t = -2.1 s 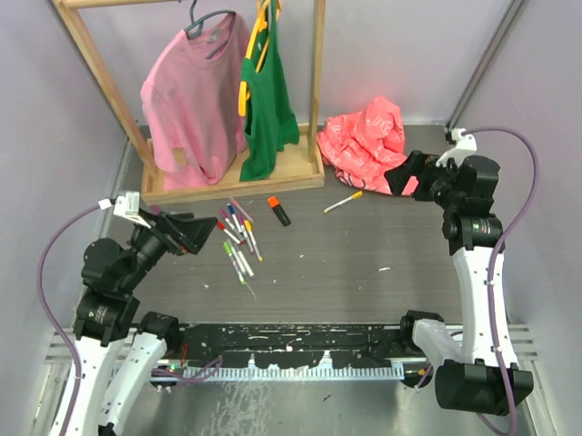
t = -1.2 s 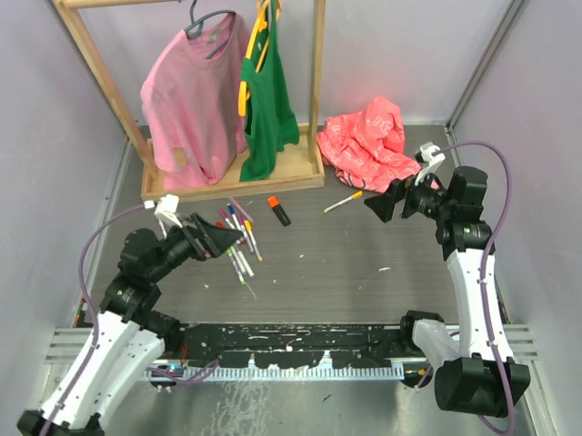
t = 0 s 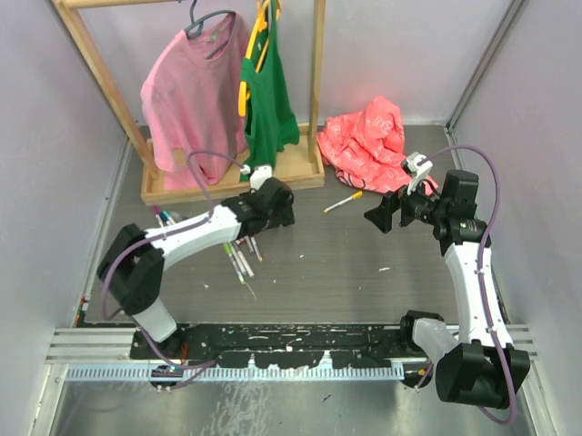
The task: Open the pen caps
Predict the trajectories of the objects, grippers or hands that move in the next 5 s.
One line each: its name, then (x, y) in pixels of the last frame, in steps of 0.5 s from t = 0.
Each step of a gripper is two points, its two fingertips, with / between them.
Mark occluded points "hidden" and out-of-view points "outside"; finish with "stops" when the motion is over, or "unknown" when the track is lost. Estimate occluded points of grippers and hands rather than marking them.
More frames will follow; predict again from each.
black highlighter with orange tip: hidden hidden hidden hidden hidden hidden (279, 221) (277, 220) (283, 231) (308, 228) (312, 224)
orange highlighter cap: hidden hidden hidden hidden hidden hidden hidden hidden (285, 214) (307, 210) (309, 208)
robot's left gripper: (262, 220)/(288, 215) (264, 216)/(287, 211) (271, 217)/(290, 213) (275, 218)/(289, 216) (276, 221)/(287, 219) (275, 229)/(285, 228) (269, 226)/(286, 225) (275, 222)/(282, 222) (281, 233)/(287, 232) (307, 230)/(312, 228) (312, 220)/(316, 217)
robot's right gripper: (366, 213)/(388, 197) (367, 213)/(389, 197) (366, 213)/(388, 198) (366, 213)/(388, 197) (364, 214)/(385, 198) (360, 214)/(378, 199) (359, 214)/(377, 199) (359, 214)/(376, 199) (348, 227)/(360, 212) (328, 233)/(340, 219) (320, 232)/(331, 220)

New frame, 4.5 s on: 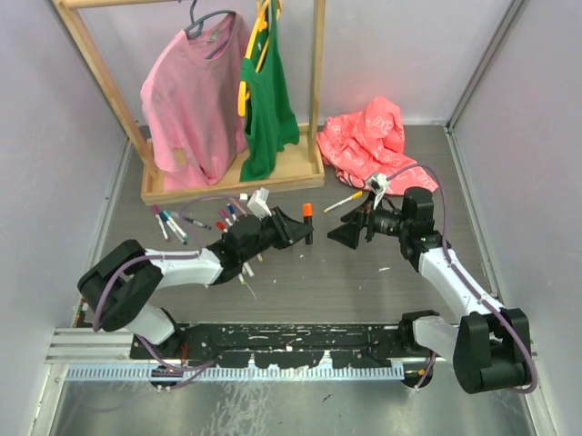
black highlighter with orange tip: (308, 228) (312, 223) (317, 219) (321, 216) (325, 214) (328, 213) (331, 212) (328, 217) (325, 220) stops
orange highlighter cap: (307, 210) (309, 208) (311, 206) (313, 204) (317, 202) (320, 201) (321, 201) (319, 206) (316, 208) stops
robot's left gripper: (307, 230)/(311, 228) (312, 220)/(316, 218) (319, 223)/(324, 220) (309, 228)/(330, 215) (267, 212)/(286, 204) (269, 194)/(289, 177) (269, 198)/(292, 183) (252, 234)/(272, 238) (267, 230)/(277, 227) (279, 212)/(283, 210) (300, 208)/(303, 210)
robot's right gripper: (328, 233)/(340, 219) (320, 232)/(332, 220) (319, 232)/(326, 225) (323, 228)/(324, 227) (325, 226)/(327, 224) (333, 225)/(335, 223) (335, 225)/(336, 223) (333, 230)/(334, 228) (331, 231)/(332, 229) stops

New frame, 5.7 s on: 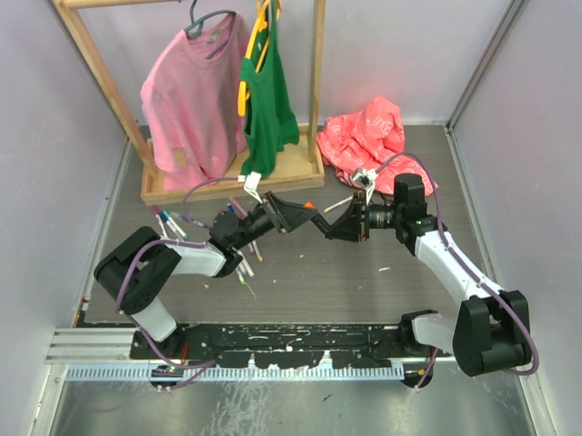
black highlighter with orange tip: (320, 222) (321, 222) (327, 230) (321, 223) (318, 232) (325, 240) (342, 227) (358, 220) (367, 220) (371, 219) (374, 219)
orange highlighter cap: (309, 209) (310, 210) (316, 216) (311, 208) (271, 170) (240, 157) (256, 202) hidden hidden hidden hidden
robot's left gripper: (314, 208)/(317, 209) (315, 208)/(316, 209) (322, 217)/(323, 218) (315, 203)/(316, 205) (309, 197)/(310, 198) (236, 136)/(237, 138) (254, 202)/(256, 202) (273, 227)/(276, 226) (276, 223)/(279, 221) (264, 221)/(275, 217) (255, 224)/(274, 217)
robot's right gripper: (325, 234)/(325, 232) (324, 235)/(325, 232) (322, 237)/(323, 231) (317, 227)/(317, 224) (312, 222)/(312, 219) (315, 249)/(315, 246) (332, 231)/(334, 228) (355, 219)/(358, 218) (365, 223)/(369, 223) (366, 219)/(373, 221) (363, 214)/(379, 216)

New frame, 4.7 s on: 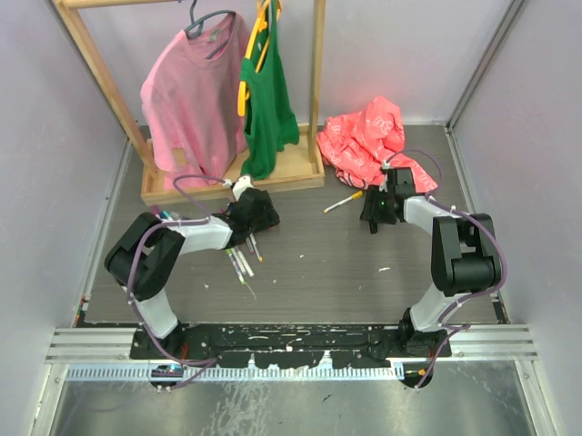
white pen with yellow end: (342, 203) (342, 203) (342, 202) (340, 202) (340, 202) (340, 202) (342, 203) (346, 209) (350, 214) (353, 219) (350, 221)
yellow pen cap: (356, 194) (356, 194) hidden hidden hidden hidden hidden hidden hidden (346, 203) (341, 204)
robot's left gripper: (259, 222)/(277, 215) (256, 225)/(275, 220) (249, 234)/(271, 232) (241, 241)/(261, 237) (241, 241)/(261, 237) (242, 243)/(262, 238) (243, 245)/(263, 239) (243, 244)/(263, 239) (245, 244)/(264, 239) (251, 245)/(269, 240) (256, 242)/(272, 239)
robot's right gripper: (362, 218)/(376, 220) (363, 206)/(381, 207) (342, 207)/(360, 205) (338, 206)/(354, 206) (334, 206)/(354, 206) (332, 199)/(352, 201) (336, 201)/(352, 203) (345, 211)/(348, 211) (353, 222)/(356, 221) stops

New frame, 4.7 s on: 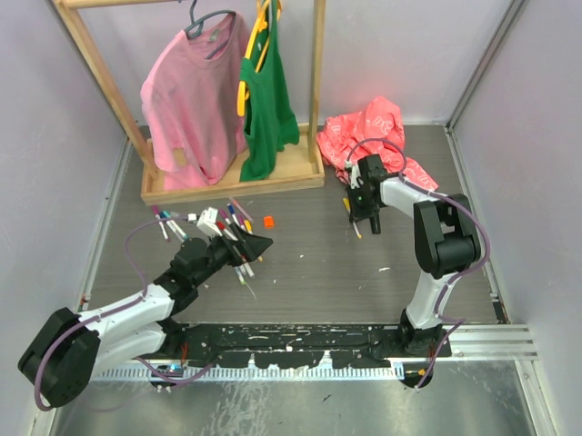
white pen with yellow end: (353, 219) (347, 223) (333, 223) (326, 223) (323, 224) (322, 225) (321, 226) (324, 225) (325, 223) (316, 217) (317, 222)
yellow pen cap: (346, 203) (336, 205) (320, 206) (312, 208) hidden hidden hidden (307, 211) (306, 208) (296, 202) (238, 175)
robot's left gripper: (254, 244)/(271, 239) (260, 238)/(275, 237) (274, 228)/(284, 231) (289, 215)/(304, 212) (294, 217)/(312, 208) (304, 214)/(314, 207) (308, 211)/(311, 209) (308, 213)/(311, 212) (313, 206)/(315, 207) (304, 200)/(305, 200) (227, 154)/(229, 154)
robot's right gripper: (353, 221)/(354, 221) (347, 223)/(348, 223) (331, 224)/(331, 224) (326, 224)/(326, 224) (323, 226)/(324, 225) (322, 228)/(322, 227) (321, 229)/(321, 228) (315, 236)/(319, 222) (314, 236)/(316, 228) (311, 233)/(312, 231) (311, 238)/(311, 236)

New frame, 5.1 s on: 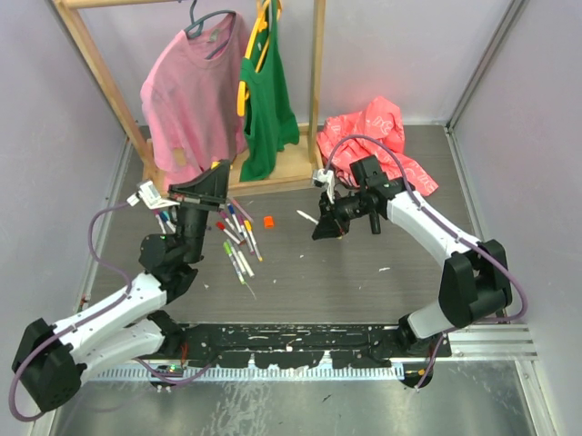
white pen with yellow end: (319, 224) (362, 207) (393, 205) (390, 212) (386, 219) stops
yellow pen cap: (216, 165) (242, 215) hidden hidden hidden hidden (256, 231) hidden hidden hidden hidden
robot's left gripper: (225, 160)/(227, 160) (246, 212)/(248, 212) (256, 226)/(258, 226) (256, 229)/(258, 228) (256, 229)/(258, 229) (256, 230)/(258, 229) (259, 232)/(261, 232) (271, 229)/(274, 228) (275, 220)/(279, 220) stops
robot's right gripper: (314, 236)/(314, 234) (358, 213)/(360, 212) (391, 213)/(394, 213) (388, 222)/(391, 222) (385, 226)/(390, 225) (383, 227)/(388, 226) (386, 218)/(391, 218) (381, 197)/(387, 196) (362, 196)/(373, 188) (359, 204)/(372, 195) (360, 203)/(372, 195)

